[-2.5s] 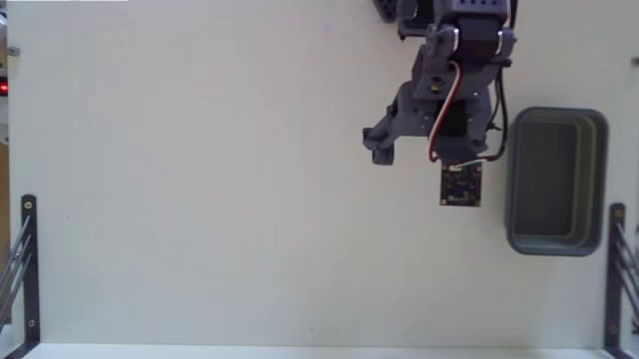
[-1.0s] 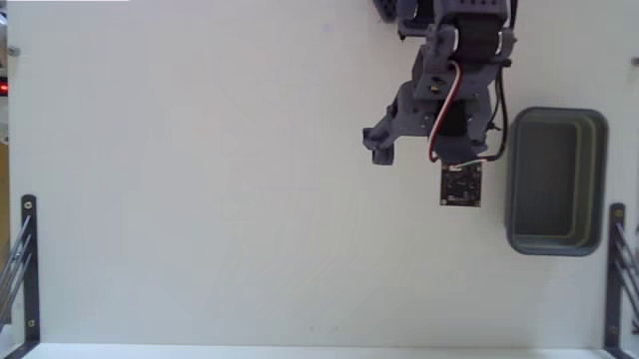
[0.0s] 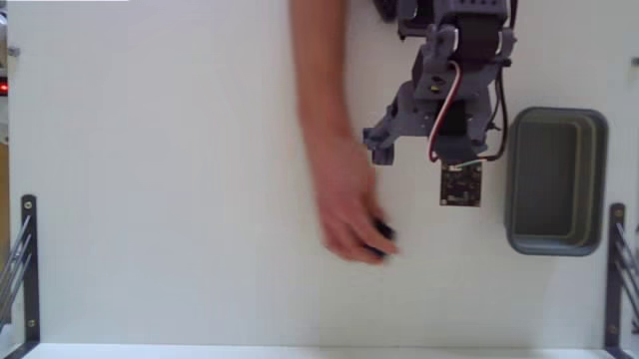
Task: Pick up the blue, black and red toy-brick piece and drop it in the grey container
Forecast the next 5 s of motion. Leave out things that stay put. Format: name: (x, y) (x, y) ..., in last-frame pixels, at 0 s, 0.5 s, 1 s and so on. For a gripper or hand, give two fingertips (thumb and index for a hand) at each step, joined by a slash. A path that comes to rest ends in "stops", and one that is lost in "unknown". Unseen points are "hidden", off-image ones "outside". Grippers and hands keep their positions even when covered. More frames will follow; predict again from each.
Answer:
blue, black and red toy-brick piece: (374, 236) (397, 242) (404, 245) stops
human hand: (384, 221)/(396, 251) (368, 194)/(374, 241) (318, 140)/(318, 203) outside outside outside outside outside outside outside outside

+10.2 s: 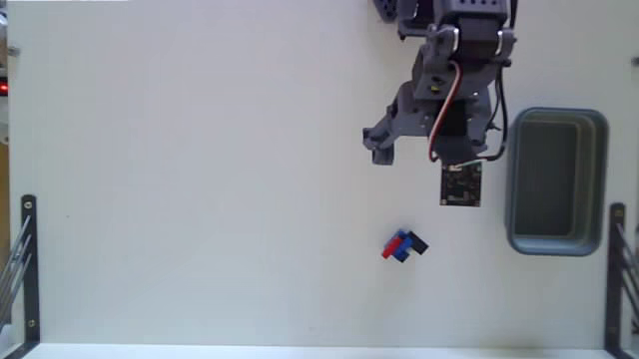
gripper: (432, 146)/(432, 65) (432, 146)/(432, 65) (432, 146)/(432, 65) (429, 163)/(430, 81) (425, 197)/(426, 114) (422, 227)/(423, 144) (420, 250)/(421, 168) (419, 254)/(421, 172) (422, 254)/(423, 172) stops

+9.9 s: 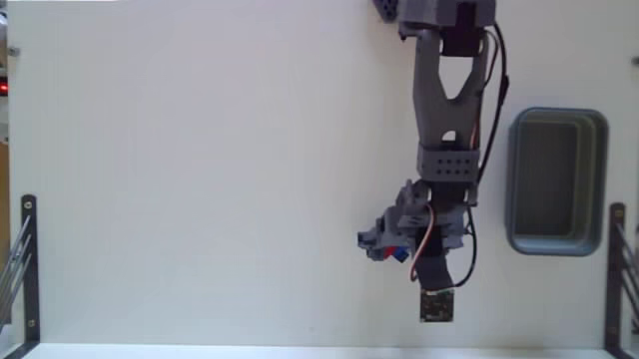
blue, black and red toy-brick piece: (404, 245) (399, 253) (399, 253) (400, 253) (400, 253) (401, 254) (402, 255) stops
gripper: (420, 251)/(419, 183) (419, 251)/(419, 187) (419, 251)/(419, 191) (419, 252)/(418, 195) (418, 252)/(418, 200) (418, 252)/(418, 204) (418, 253)/(418, 209) (418, 253)/(418, 213) (418, 253)/(418, 217) (418, 253)/(418, 221) (418, 253)/(418, 223)

